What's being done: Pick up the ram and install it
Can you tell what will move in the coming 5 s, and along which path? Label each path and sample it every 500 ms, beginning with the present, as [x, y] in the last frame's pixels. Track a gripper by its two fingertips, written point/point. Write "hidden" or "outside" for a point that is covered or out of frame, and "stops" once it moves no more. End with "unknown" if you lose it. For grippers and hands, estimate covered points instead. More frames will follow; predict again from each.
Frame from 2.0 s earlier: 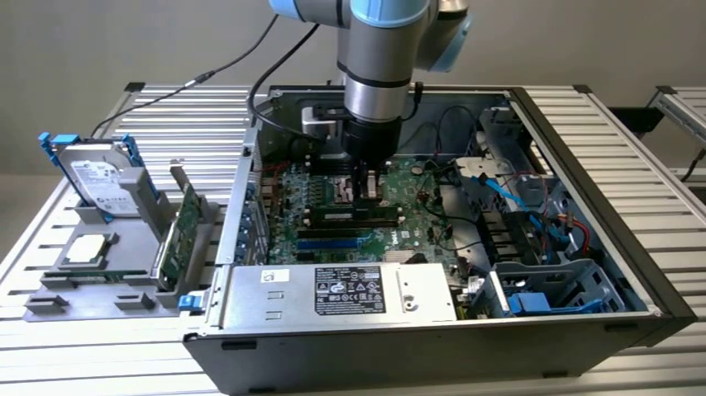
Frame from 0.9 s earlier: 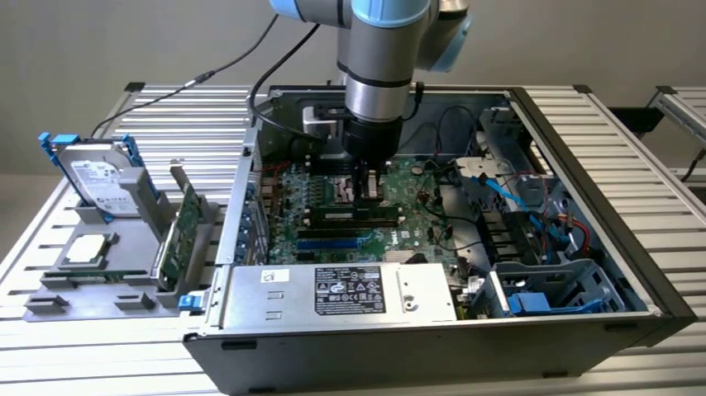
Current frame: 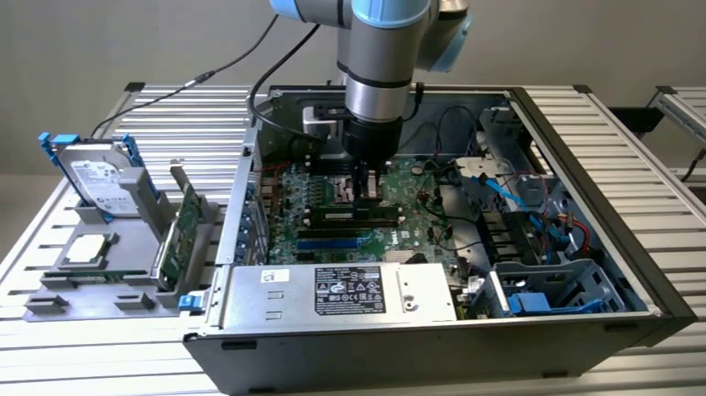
gripper: [359, 215]/[359, 217] [359, 215]/[359, 217] [359, 215]/[359, 216] [358, 215]/[359, 217] [358, 215]/[359, 217] [358, 213]/[359, 219] [357, 209]/[360, 223] stops

